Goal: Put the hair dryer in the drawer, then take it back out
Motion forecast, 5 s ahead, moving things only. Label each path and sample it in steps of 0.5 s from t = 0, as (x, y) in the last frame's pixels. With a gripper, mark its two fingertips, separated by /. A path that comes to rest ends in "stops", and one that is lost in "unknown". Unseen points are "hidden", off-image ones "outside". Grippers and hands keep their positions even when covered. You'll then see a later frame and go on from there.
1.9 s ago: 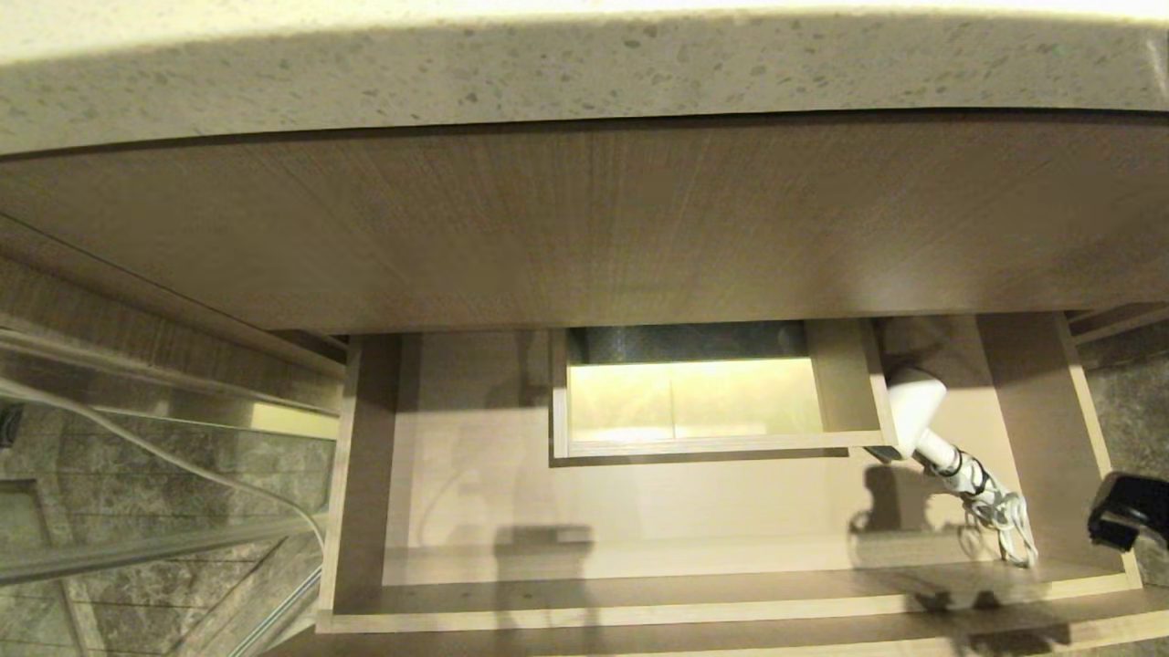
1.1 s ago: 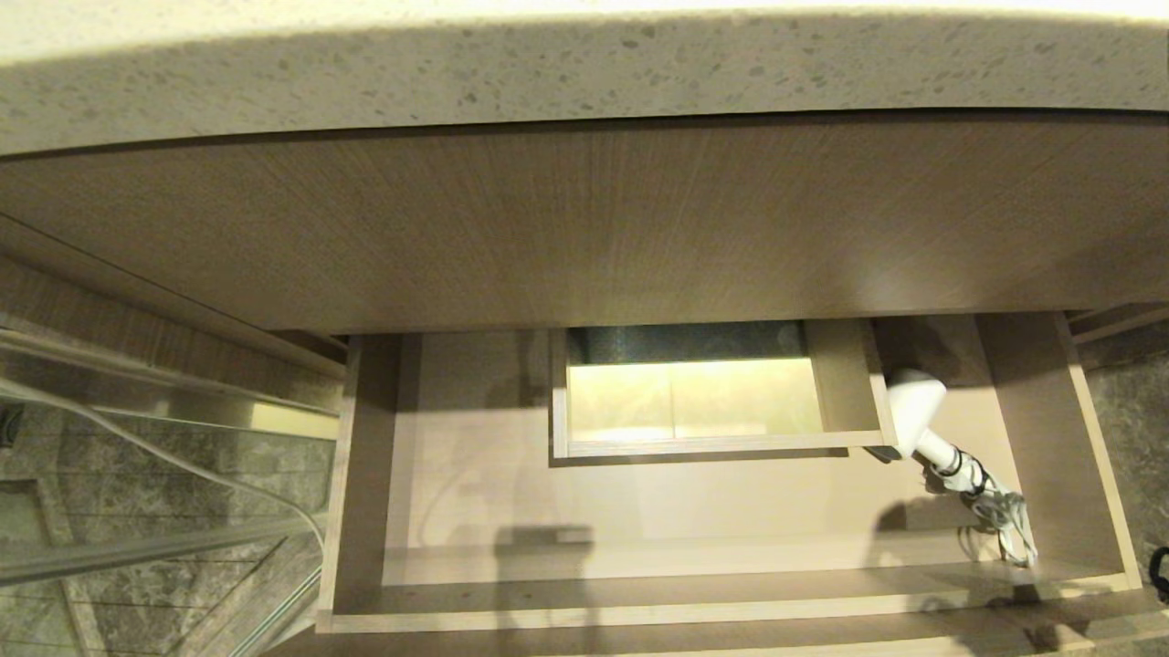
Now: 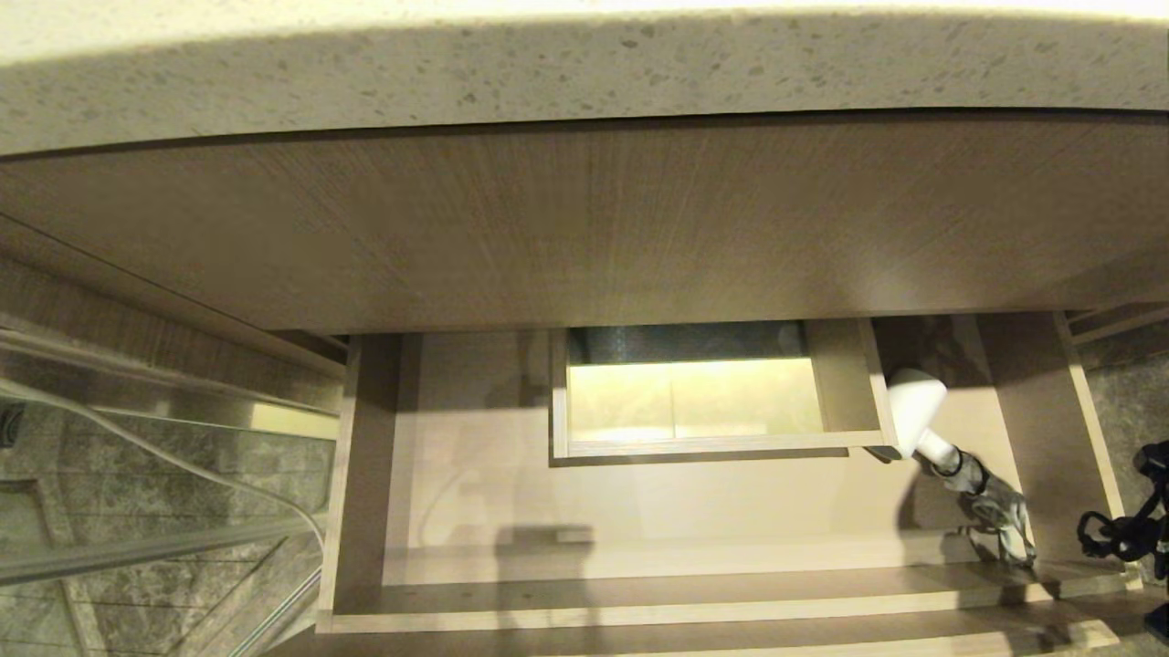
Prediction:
wooden drawer: (723, 485) (723, 485) (723, 485) (723, 485) (723, 485) (723, 485) (723, 485) (723, 483) (723, 472) (722, 452) (719, 418)
white hair dryer with wrapped cord: (948, 458) (948, 458) (948, 458) (948, 458) (948, 458) (948, 458) (948, 458) (948, 456) (943, 445) (936, 426) (927, 392)
robot's right gripper: outside outside outside outside outside outside outside (1167, 645)/outside (1153, 627)/(1155, 626) (1138, 595)/(1140, 594) (1121, 555)/(1124, 554)

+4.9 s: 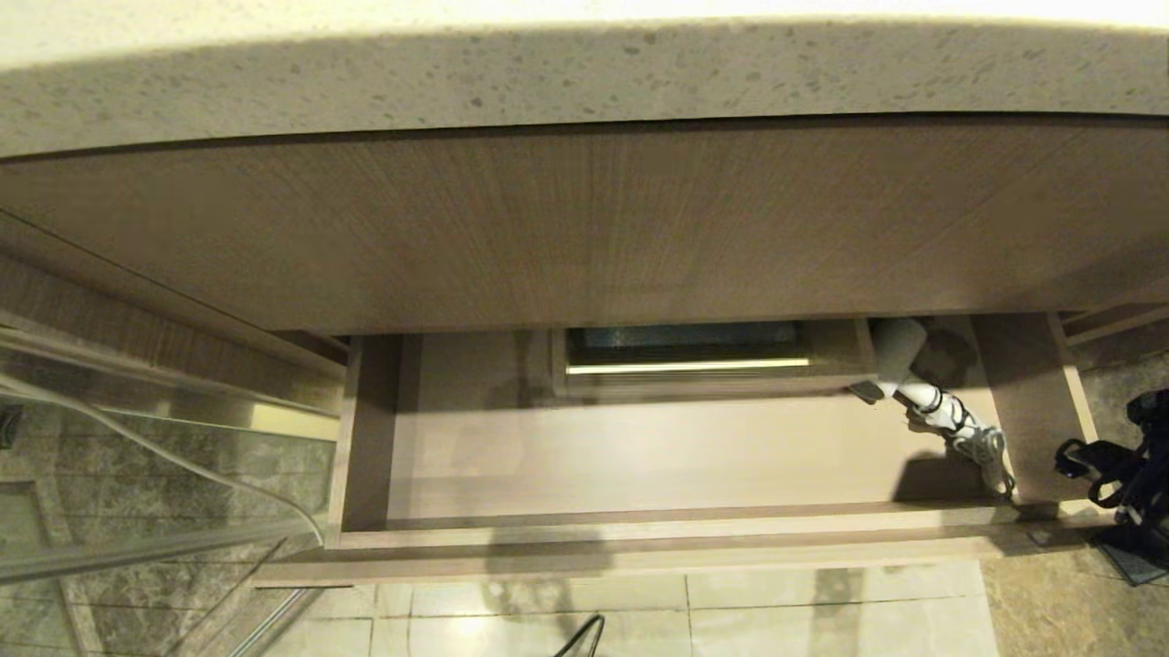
wooden drawer: (720, 422) (717, 393) (715, 366) (713, 345) (712, 331) (712, 328) (712, 332) (712, 327) (711, 316) (711, 309) (711, 306)
white hair dryer with wrapped cord: (928, 396) (922, 368) (917, 340) (913, 315) (909, 300) (908, 296) (910, 300) hidden hidden hidden hidden
robot's right gripper: (1124, 562)/(1127, 561) (1103, 512)/(1106, 511) (1090, 475)/(1092, 474) (1093, 420)/(1096, 419) (1073, 393)/(1076, 392) (1051, 393)/(1053, 392) (1051, 399)/(1053, 397) (1070, 409)/(1071, 407) (1079, 363)/(1081, 362) (1099, 365)/(1102, 363) (1097, 431)/(1098, 430)

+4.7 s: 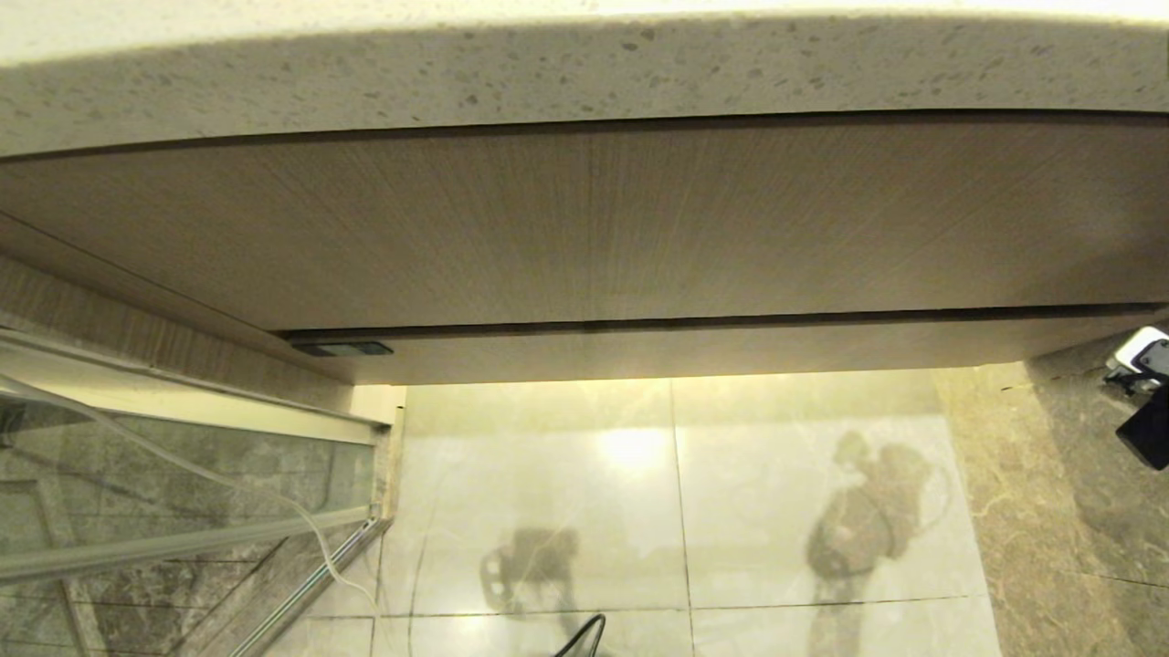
robot's right gripper: (1098, 386)/(1100, 384) (1125, 463)/(1126, 461) (1071, 435)/(1072, 432) (995, 421)/(994, 418) (990, 424)/(987, 354) (931, 467)/(913, 372) (875, 470)/(865, 366) (858, 473)/(857, 367) (837, 451)/(844, 348) (817, 439)/(829, 340) (807, 434)/(823, 338)

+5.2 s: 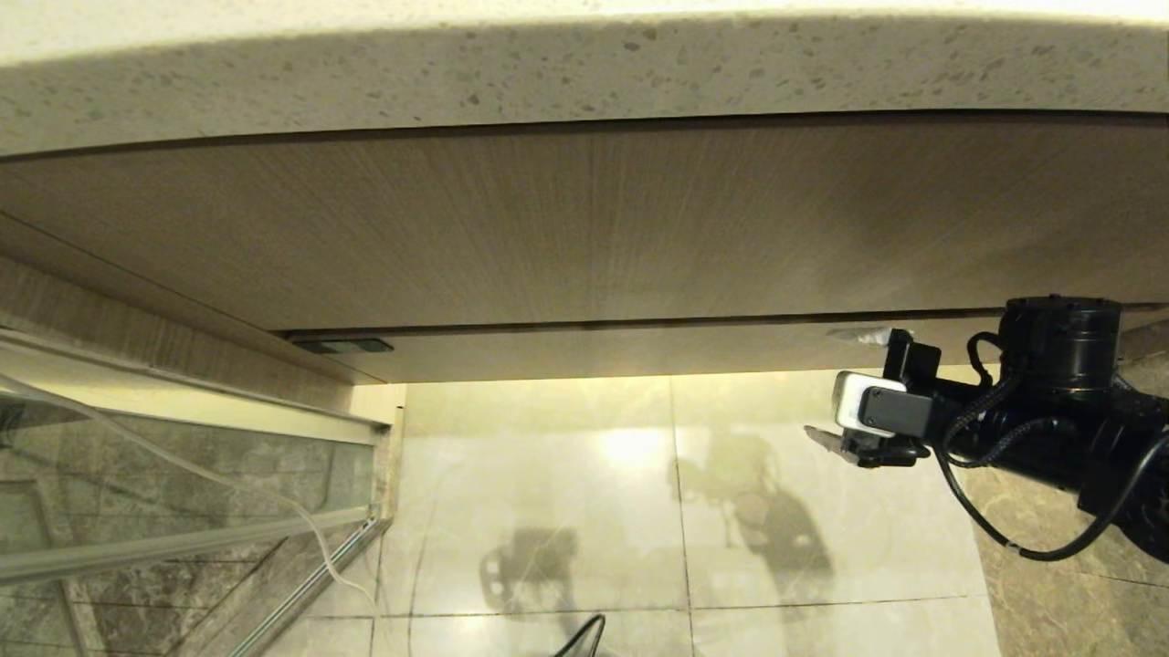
robot's right gripper: (803, 426)/(821, 332) (794, 415)/(815, 323) (785, 405)/(809, 315) (779, 400)/(803, 313) (775, 401)/(800, 315) (773, 405)/(797, 320) (772, 396)/(798, 311) (772, 397)/(798, 313) (779, 414)/(799, 330) (798, 445)/(808, 359) (802, 424)/(818, 336)

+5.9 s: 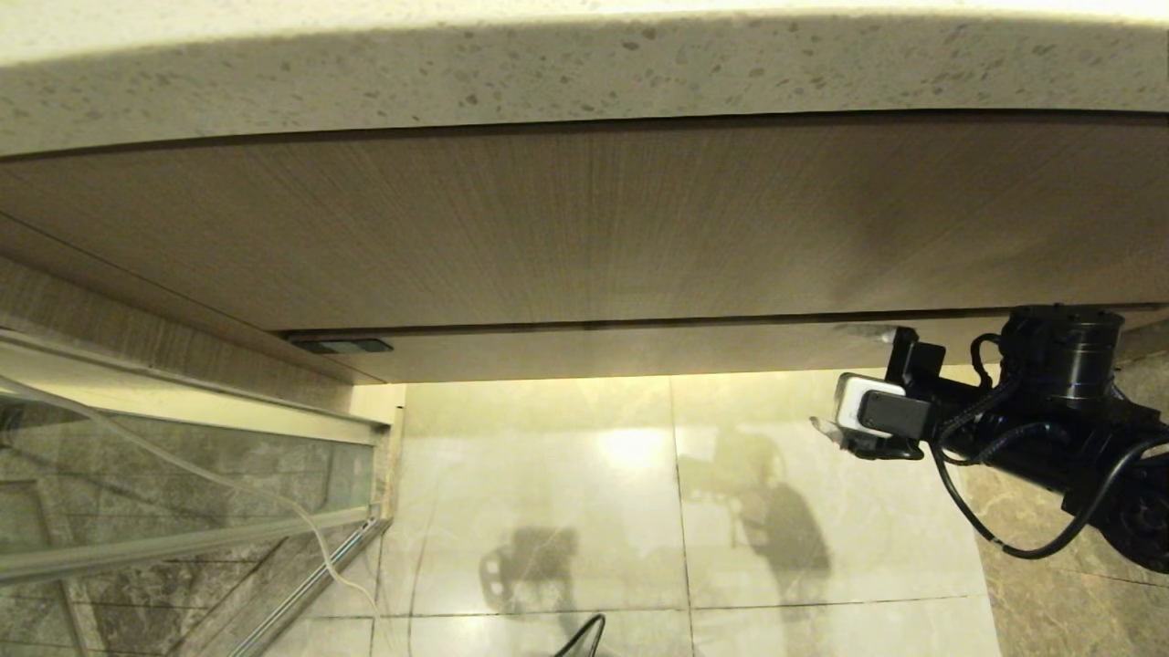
wooden drawer: (711, 305) (711, 305) (711, 305) (711, 305) (711, 305) (711, 306) (711, 309) (711, 312) (711, 316) (712, 336) (714, 352)
robot's right gripper: (808, 417)/(829, 327) (800, 404)/(824, 316) (793, 401)/(819, 316) (789, 395)/(817, 312) (784, 399)/(810, 317) (779, 402)/(805, 322) (784, 416)/(806, 337) (790, 436)/(806, 356) (796, 440)/(811, 360) (805, 454)/(815, 372) (820, 457)/(817, 372)

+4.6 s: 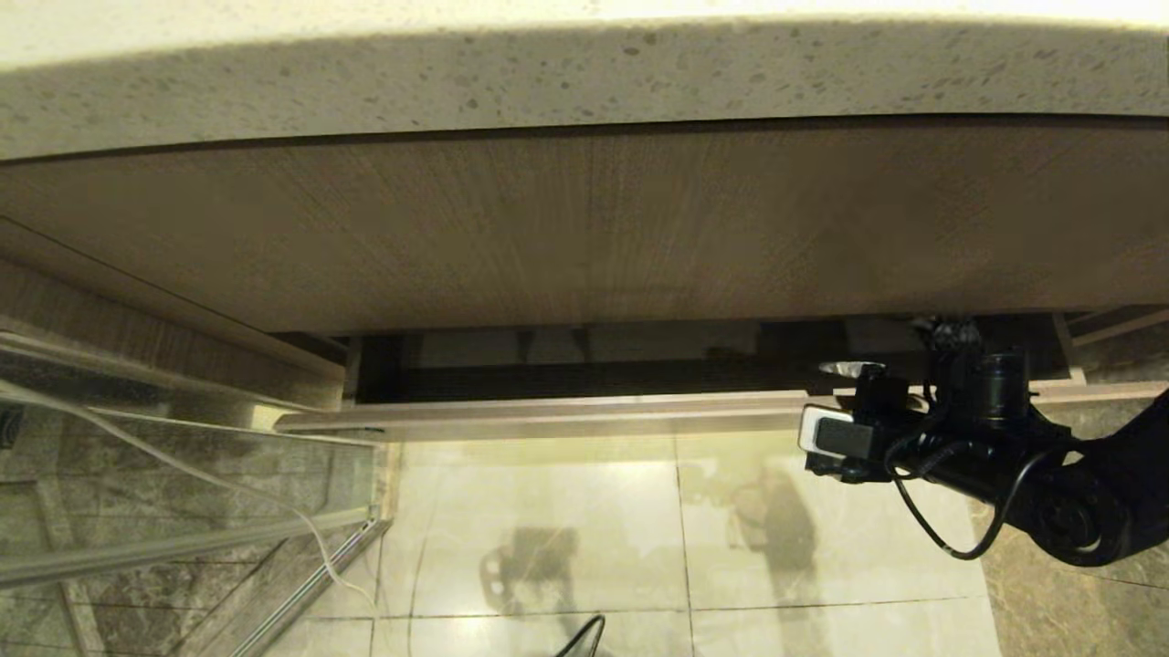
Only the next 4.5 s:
wooden drawer: (712, 341) (714, 355) (714, 356) (714, 351) (714, 354) (716, 369) (717, 384) (720, 419) (723, 467) (725, 505)
white hair dryer with wrapped cord: (911, 308) (914, 325) (915, 328) (915, 322) (915, 327) (918, 343) (921, 359) (930, 394) (942, 442) (952, 480)
robot's right gripper: (804, 455)/(814, 373) (832, 464)/(825, 377) (861, 445)/(855, 356) (912, 496)/(883, 397) (957, 476)/(931, 371) (967, 463)/(955, 355) (979, 468)/(974, 362) (963, 474)/(973, 375) (998, 465)/(1014, 372) (1054, 477)/(1068, 412)

